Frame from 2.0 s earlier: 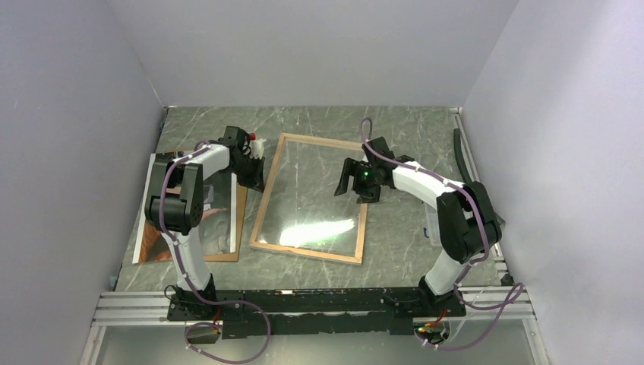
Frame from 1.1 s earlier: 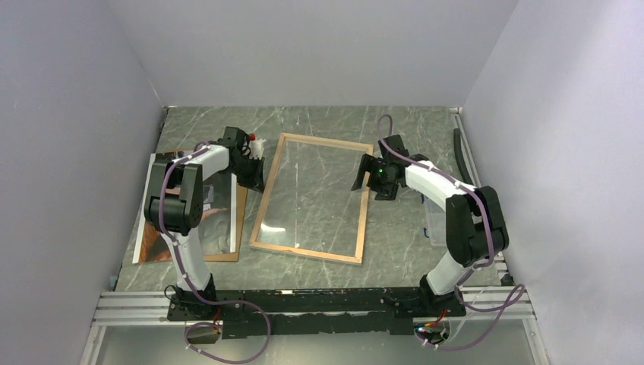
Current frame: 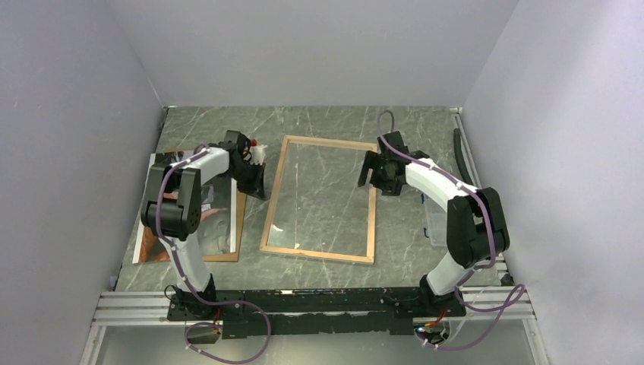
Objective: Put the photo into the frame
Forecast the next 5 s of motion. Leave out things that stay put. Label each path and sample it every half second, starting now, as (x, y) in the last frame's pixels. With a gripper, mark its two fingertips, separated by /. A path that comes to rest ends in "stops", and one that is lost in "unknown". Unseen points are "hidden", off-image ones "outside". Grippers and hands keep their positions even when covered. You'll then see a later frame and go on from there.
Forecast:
photo print with white back: (190, 203) (190, 203) (190, 203) (190, 203) (196, 201) (204, 200) stops
brown backing board: (197, 204) (197, 204) (197, 204) (197, 204) (202, 202) (209, 202) stops
robot's left gripper: (265, 198)/(265, 198) (214, 176)/(227, 176) (126, 196)/(146, 196) (128, 220)/(139, 221) (140, 222)/(149, 223) (150, 225)/(160, 225) (157, 225)/(166, 225) (159, 220)/(170, 220) (150, 244)/(161, 245) stops
robot's right gripper: (360, 185)/(382, 192) (309, 172)/(333, 172) (233, 201)/(256, 198) (238, 217)/(260, 214) (240, 221)/(261, 220) (238, 229)/(259, 229) (241, 234)/(262, 234) (241, 232)/(263, 232) (247, 240)/(269, 239) (243, 251)/(264, 250) (241, 250)/(260, 251)

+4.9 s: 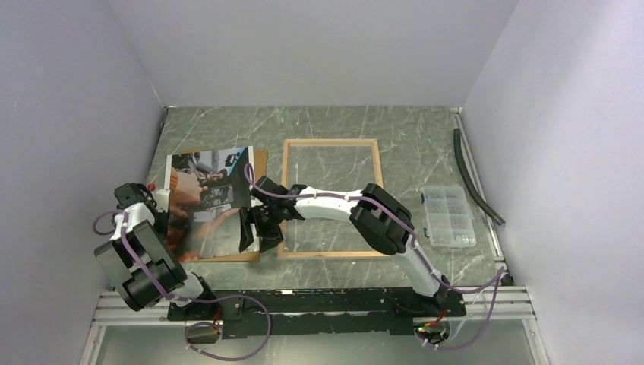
photo print with white back: (208, 202) (208, 202) (207, 202) (207, 202) (207, 202) (207, 202) (207, 202) (207, 202) (206, 201) (213, 190) (345, 116)
robot's left gripper: (151, 244)/(161, 244) (152, 244)/(161, 244) (152, 244)/(161, 244) (153, 244)/(161, 244) (154, 244)/(161, 244) (155, 244)/(161, 244) (155, 244)/(161, 244) (155, 244)/(160, 244) (155, 244)/(160, 244) (138, 222)/(168, 222) (150, 201)/(179, 201)
robot's right gripper: (241, 250)/(260, 251) (239, 249)/(257, 250) (248, 247)/(264, 249) (247, 241)/(260, 244) (244, 243)/(260, 245) (245, 246)/(261, 248) (242, 245)/(255, 247) (243, 246)/(256, 248) (249, 246)/(251, 247) (253, 233)/(253, 233) (321, 176)/(322, 176)

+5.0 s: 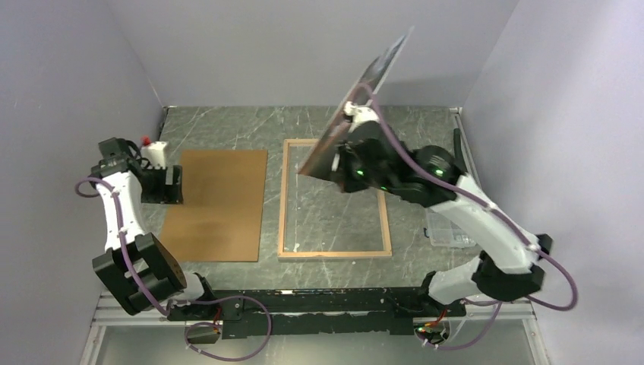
photo print with white back: (357, 109) (390, 164) (373, 165) (352, 147) (337, 151) (369, 176) (361, 179) (348, 179) (336, 179) (326, 177) (318, 179)
robot's left gripper: (154, 200)/(183, 201) (178, 200)/(203, 203) (181, 207)/(206, 209) (182, 207)/(207, 210) (192, 200)/(216, 204) (247, 175)/(268, 187) (279, 190)/(296, 203) (289, 206)/(304, 216) (302, 214)/(316, 222) (287, 200)/(304, 207) (251, 198)/(271, 201)
robot's right gripper: (333, 177)/(333, 177) (338, 220)/(338, 220) (316, 214)/(317, 214) (307, 195)/(307, 195) (327, 179)/(328, 179) (350, 197)/(350, 197) (332, 211)/(332, 211) (301, 214)/(301, 214) (286, 215)/(286, 215) (278, 204)/(278, 204) (259, 193)/(259, 193)

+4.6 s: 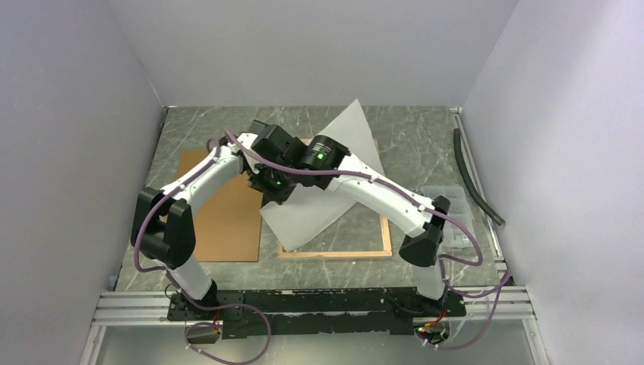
photo print with white back: (324, 176) (316, 180) (308, 183) (310, 186) (315, 189) (324, 190) (330, 189) stops
robot's left gripper: (270, 194)/(289, 199) (243, 195)/(264, 197) (213, 188)/(236, 189) (204, 186)/(227, 187) (207, 185)/(229, 186) (208, 184)/(230, 185) (209, 182)/(231, 184) (209, 182)/(231, 184) (227, 176)/(247, 178) (252, 176)/(267, 179) (253, 173)/(267, 177)
robot's right gripper: (270, 200)/(270, 200) (257, 191)/(257, 191) (264, 220)/(264, 220) (280, 238)/(280, 238) (285, 235)/(285, 235) (297, 240)/(297, 240) (300, 239)/(301, 239) (280, 242)/(303, 236) (311, 168)/(338, 170) (364, 139)/(385, 147) (372, 136)/(387, 143)

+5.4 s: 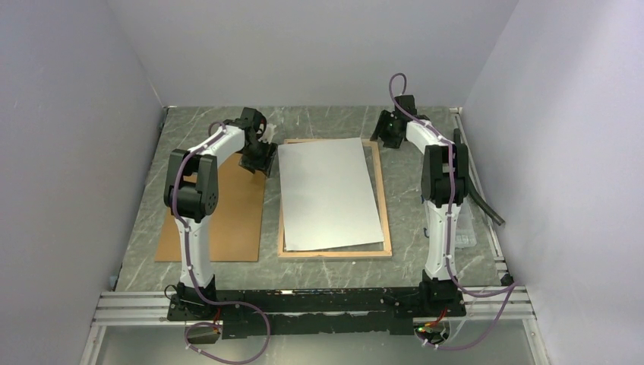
robot's left gripper: (255, 172)/(269, 176) (260, 171)/(274, 174) (267, 170)/(281, 173) (271, 168)/(285, 173) (270, 167)/(284, 173) (272, 164)/(286, 170) (273, 161)/(287, 166) stops
robot's right gripper: (372, 140)/(383, 146) (374, 146)/(384, 150) (371, 148)/(386, 155) (368, 154)/(383, 163) (367, 153)/(382, 163) (369, 146)/(386, 157) (360, 147)/(376, 155) (360, 141)/(375, 148) (360, 145)/(374, 152) (361, 145)/(373, 152) (360, 144)/(369, 150)

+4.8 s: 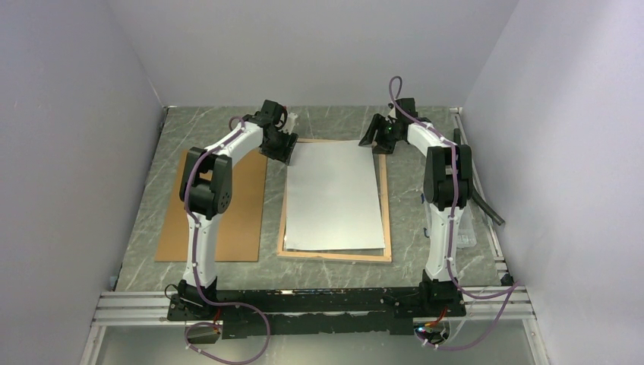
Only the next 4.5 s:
robot's left gripper: (276, 159)/(289, 164) (276, 159)/(289, 164) (277, 158)/(290, 163) (277, 158)/(290, 163) (272, 157)/(293, 165) (268, 160)/(289, 168) (268, 161)/(289, 168) (265, 158)/(286, 165) (240, 154)/(263, 159) (174, 138)/(204, 141)
robot's right gripper: (360, 144)/(372, 151) (362, 144)/(369, 151) (367, 143)/(372, 153) (366, 152)/(368, 155) (371, 154)/(371, 154) (375, 144)/(375, 144) (375, 154)/(375, 154) (372, 151)/(373, 152) (367, 149)/(386, 158) (316, 146)/(344, 147)

